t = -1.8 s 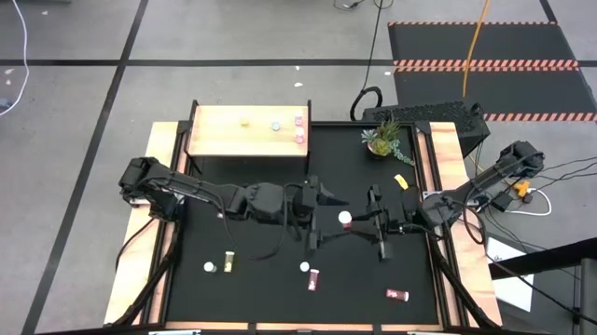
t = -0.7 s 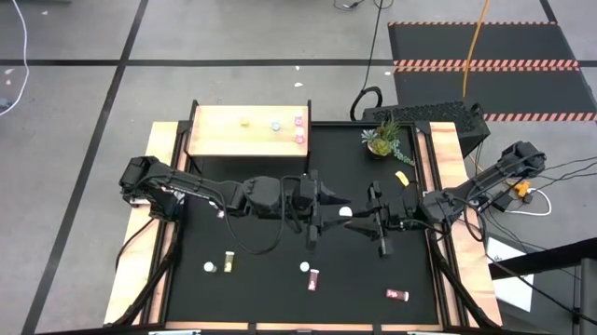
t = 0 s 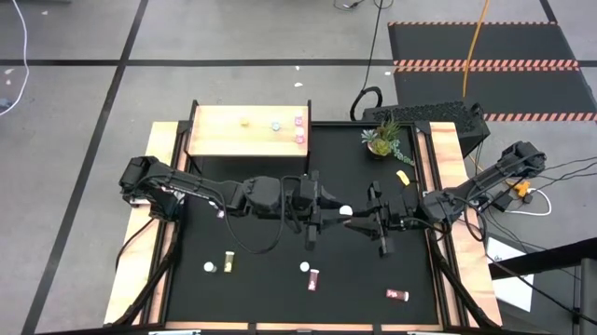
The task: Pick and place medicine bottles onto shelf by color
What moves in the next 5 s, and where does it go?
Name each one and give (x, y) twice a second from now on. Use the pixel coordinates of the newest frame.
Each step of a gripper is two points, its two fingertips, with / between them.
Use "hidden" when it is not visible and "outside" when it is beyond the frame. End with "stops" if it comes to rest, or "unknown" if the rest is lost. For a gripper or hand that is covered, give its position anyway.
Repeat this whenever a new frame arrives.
red bottle with white cap: (346, 214) (328, 193) (309, 172) (286, 151) (255, 131) (224, 111) (218, 106) (219, 109) stops
left gripper: (351, 208)/(352, 217) (332, 186)/(334, 196) (313, 163)/(316, 175) (288, 142)/(293, 153) (255, 122)/(261, 130) (222, 102)/(230, 108) (215, 97)/(223, 103) (217, 100)/(225, 106) (223, 105)/(229, 111) (222, 104)/(228, 110) (218, 103)/(225, 109)
right gripper: (346, 213)/(342, 223) (350, 210)/(348, 223) (354, 207)/(354, 222) (357, 196)/(357, 211) (359, 172)/(356, 184) (361, 147)/(355, 157) (361, 141)/(354, 150) stops

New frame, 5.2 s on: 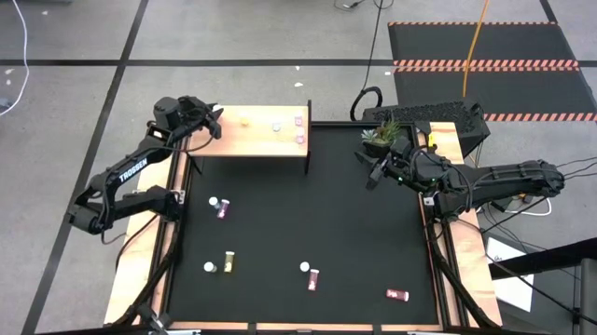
left gripper: (217, 103)/(224, 109) (215, 104)/(225, 112) (210, 100)/(223, 111) (206, 96)/(221, 110) (201, 91)/(219, 110) (237, 107)/(254, 130) (264, 133)/(278, 161) (269, 179)/(277, 209) (245, 215)/(255, 226) (223, 239)/(223, 256) (218, 244)/(209, 263)
right gripper: (361, 142)/(354, 152) (361, 142)/(354, 152) (359, 150)/(353, 159) (358, 157)/(352, 166) (356, 164)/(351, 173) (358, 188)/(355, 198) (361, 204)/(359, 216) (361, 224)/(359, 235) (336, 238)/(332, 247) (306, 242)/(301, 251) (289, 251)/(282, 261)

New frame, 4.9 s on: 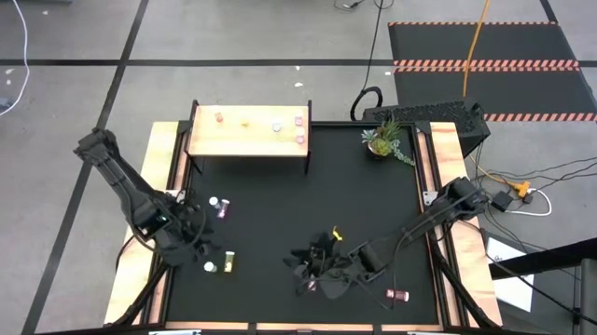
left gripper: (216, 244)/(207, 262) (223, 243)/(217, 263) (243, 244)/(234, 263) (216, 255)/(207, 275) (211, 259)/(202, 280) (206, 262)/(197, 284) (206, 263)/(194, 287) (206, 259)/(197, 283) (209, 238)/(200, 260) (214, 212)/(206, 231) (216, 203)/(210, 222)
right gripper: (290, 251)/(283, 261) (286, 252)/(280, 262) (302, 248)/(296, 260) (309, 251)/(303, 269) (306, 254)/(303, 270) (305, 256)/(303, 270) (304, 256)/(302, 269) (302, 257)/(299, 268) (299, 254)/(296, 266) (297, 250)/(294, 262) (297, 249)/(294, 261)

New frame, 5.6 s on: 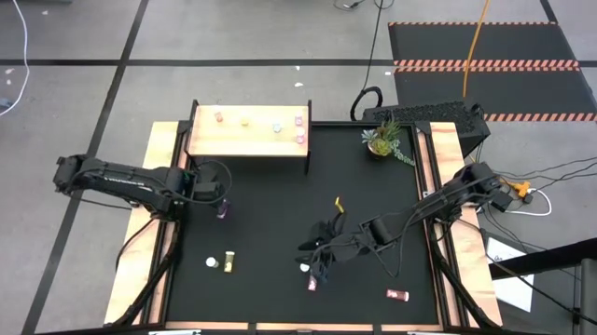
left gripper: (218, 193)/(215, 212) (218, 195)/(217, 212) (219, 198)/(218, 210) (219, 197)/(218, 207) (220, 184)/(220, 194) (231, 170)/(232, 180) (246, 155)/(249, 164) (260, 139)/(265, 147) (270, 131)/(276, 139) (273, 133)/(280, 141) (274, 134)/(281, 141)
right gripper: (297, 248)/(294, 260) (300, 243)/(296, 255) (301, 241)/(298, 253) (304, 239)/(300, 251) (318, 227)/(315, 239) (337, 207)/(333, 220) (342, 202)/(339, 212) (347, 196)/(345, 205) (350, 192)/(348, 199) (352, 190)/(349, 197) (355, 187)/(351, 194)

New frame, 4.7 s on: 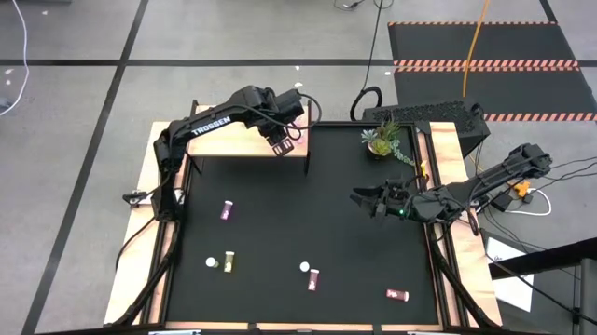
left gripper: (274, 134)/(281, 141) (274, 133)/(281, 141) (273, 132)/(282, 140) (272, 126)/(282, 135) (272, 120)/(282, 130) (271, 118)/(282, 128) (269, 118)/(281, 129) (268, 119)/(279, 129) (268, 116)/(279, 126) stops
right gripper: (353, 189)/(349, 196) (356, 186)/(353, 193) (360, 183)/(357, 191) (362, 182)/(360, 189) (364, 181)/(363, 188) (365, 182)/(364, 189) (365, 183)/(364, 191) (365, 185)/(365, 192) (365, 185)/(365, 192) (366, 184)/(365, 191) (367, 180)/(366, 187)

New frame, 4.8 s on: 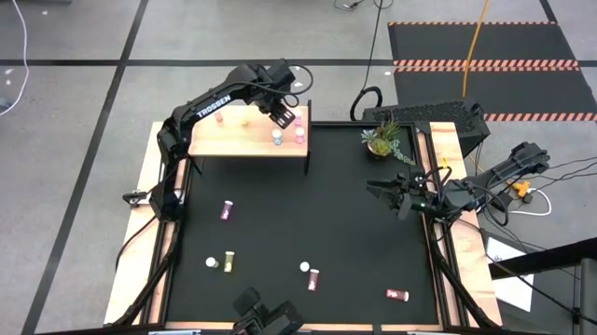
left gripper: (271, 114)/(283, 124) (271, 115)/(282, 125) (266, 113)/(278, 124) (260, 115)/(271, 127) (261, 121)/(272, 132) (263, 125)/(273, 136) stops
right gripper: (367, 181)/(366, 188) (368, 179)/(367, 185) (368, 178)/(368, 183) (371, 176)/(369, 182) (374, 175)/(372, 182) (376, 173)/(375, 181) (378, 171)/(377, 179) (381, 169)/(380, 177) (383, 168)/(382, 175) (386, 168)/(386, 175) (388, 167)/(388, 174)

